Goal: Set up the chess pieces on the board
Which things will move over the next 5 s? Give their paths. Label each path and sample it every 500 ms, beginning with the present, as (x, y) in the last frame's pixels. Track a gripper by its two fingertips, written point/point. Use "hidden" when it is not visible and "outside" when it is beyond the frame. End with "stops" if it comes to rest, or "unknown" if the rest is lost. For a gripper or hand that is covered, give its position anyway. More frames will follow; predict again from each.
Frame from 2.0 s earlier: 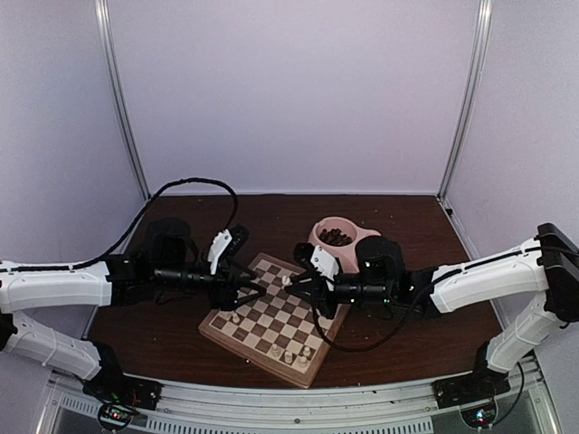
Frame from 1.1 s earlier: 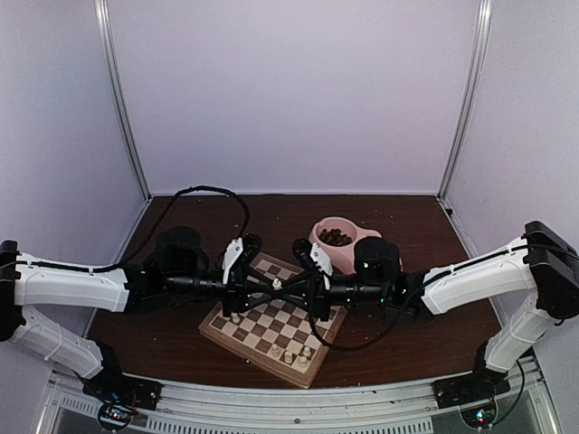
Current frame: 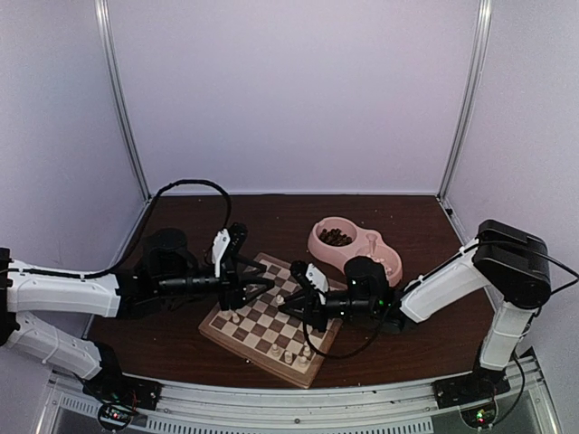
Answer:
tall white chess piece: (280, 302) (283, 301) (286, 299) (289, 299) (292, 301) (292, 302) (292, 302) (292, 302) hidden hidden hidden
robot's left gripper: (266, 269)/(273, 285) (253, 275)/(264, 289) (253, 274)/(265, 288) (256, 276)/(268, 290) (259, 278)/(272, 293) (252, 271)/(274, 295) (261, 268)/(281, 287) (273, 272)/(295, 289) (281, 281)/(301, 300) (289, 289)/(301, 301) (287, 291)/(299, 302)
robot's right gripper: (280, 308)/(281, 305) (283, 304)/(285, 300) (287, 303)/(289, 300) (288, 304)/(291, 300) (287, 307)/(294, 295) (287, 291)/(301, 268) (296, 283)/(316, 260) (342, 244)/(377, 235) (365, 229)/(401, 225) (364, 235)/(400, 232) (373, 223)/(409, 225)

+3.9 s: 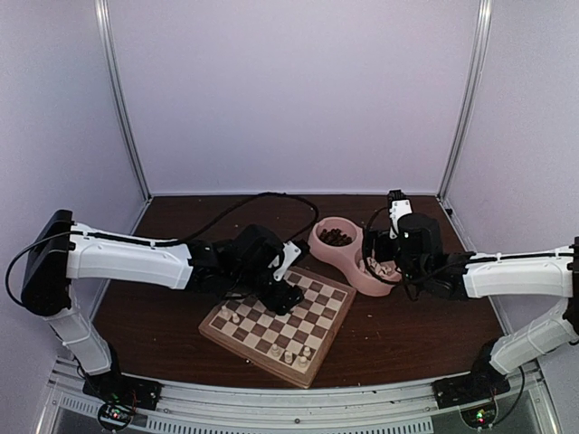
tall white chess piece: hidden hidden hidden hidden hidden hidden hidden hidden (259, 302) (258, 312) (257, 331)
robot's left gripper: (281, 280)/(302, 299) (288, 289)/(302, 302) (287, 290)/(298, 302) (293, 296)/(300, 303) (291, 291)/(302, 301) (292, 291)/(301, 299) (290, 293)/(298, 300) (291, 295)/(296, 299) (276, 285)/(280, 290) (245, 310)/(249, 314) (253, 324)/(256, 328)
robot's right gripper: (364, 229)/(400, 225) (364, 235)/(400, 231) (368, 223)/(404, 225) (377, 240)/(413, 238) (374, 242)/(410, 239) (373, 244)/(408, 241) (372, 245)/(408, 241) (372, 245)/(408, 241) (373, 243)/(409, 240) stops

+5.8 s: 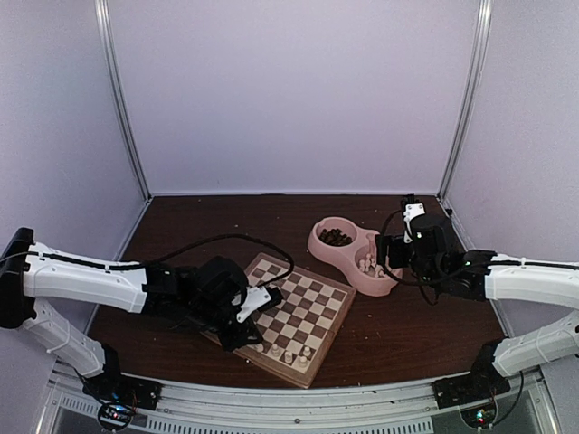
robot's left gripper: (258, 335)/(261, 340) (258, 334)/(261, 340) (263, 333)/(266, 338) (263, 333)/(266, 338) (260, 330)/(267, 342) (253, 316)/(261, 331) (255, 275)/(269, 289) (233, 264)/(249, 278) (228, 257)/(245, 270) stops
robot's right gripper: (377, 238)/(413, 234) (377, 238)/(413, 235) (377, 238)/(413, 235) (377, 238)/(413, 235) (377, 238)/(413, 235) (377, 238)/(412, 235) (373, 245)/(396, 241) (370, 249)/(384, 248) (362, 254)/(374, 252) (365, 256)/(377, 256) (367, 259)/(373, 259)

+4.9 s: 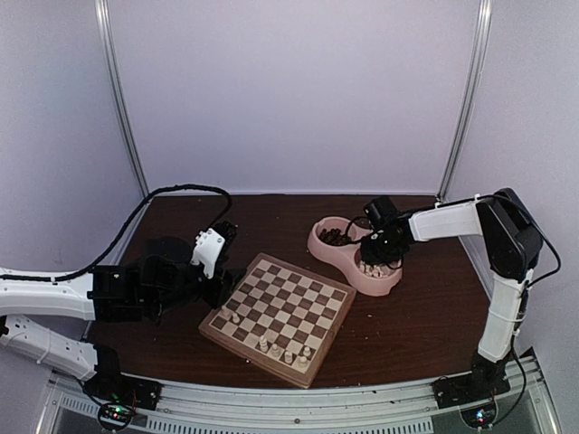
robot's right gripper: (366, 258)/(374, 258) (369, 251)/(376, 252) (362, 258)/(381, 258) (363, 259)/(376, 259) (370, 253)/(379, 254) (372, 256)/(387, 257) (375, 259)/(391, 259) (376, 267)/(387, 268) (379, 265)/(383, 265) (376, 254)/(379, 254) (311, 275)/(313, 273)

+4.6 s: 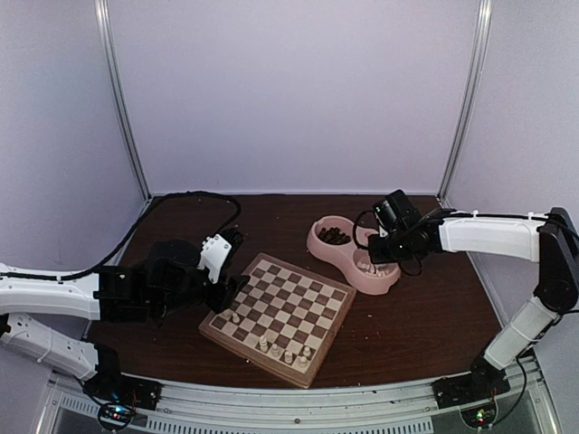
white chess pawn: (376, 265) hidden hidden hidden hidden hidden (306, 325) hidden hidden hidden hidden
robot's left gripper: (231, 264)/(248, 278) (227, 261)/(246, 276) (224, 257)/(244, 272) (225, 259)/(245, 273) (229, 263)/(248, 277) (233, 266)/(251, 282) (271, 283)/(284, 299) (297, 311)/(307, 325) (304, 313)/(312, 325) (304, 320)/(308, 324) (300, 317)/(302, 321)
robot's right gripper: (373, 253)/(377, 253) (307, 279)/(310, 277) (295, 301)/(297, 299) (303, 314)/(305, 311) (298, 322)/(301, 318) (297, 323)/(303, 314) (333, 281)/(347, 270) (356, 263)/(372, 256) stops

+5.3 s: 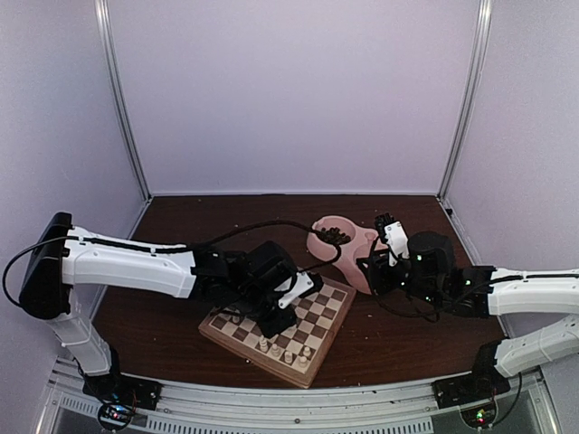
robot's left gripper: (291, 320)/(293, 323) (287, 329)/(288, 332) (291, 338)/(292, 342) (295, 339)/(297, 342) (296, 340)/(297, 343) (295, 342)/(296, 345) (294, 338)/(298, 347) (286, 319)/(294, 335) (247, 287)/(261, 302) (242, 278)/(259, 293) (242, 278)/(258, 293)
robot's right gripper: (358, 261)/(374, 254) (359, 260)/(375, 253) (359, 260)/(375, 253) (359, 260)/(375, 253) (359, 260)/(375, 253) (359, 260)/(375, 254) (359, 260)/(375, 254) (362, 260)/(379, 255) (365, 266)/(379, 263) (371, 271)/(385, 269) (374, 272)/(383, 271)

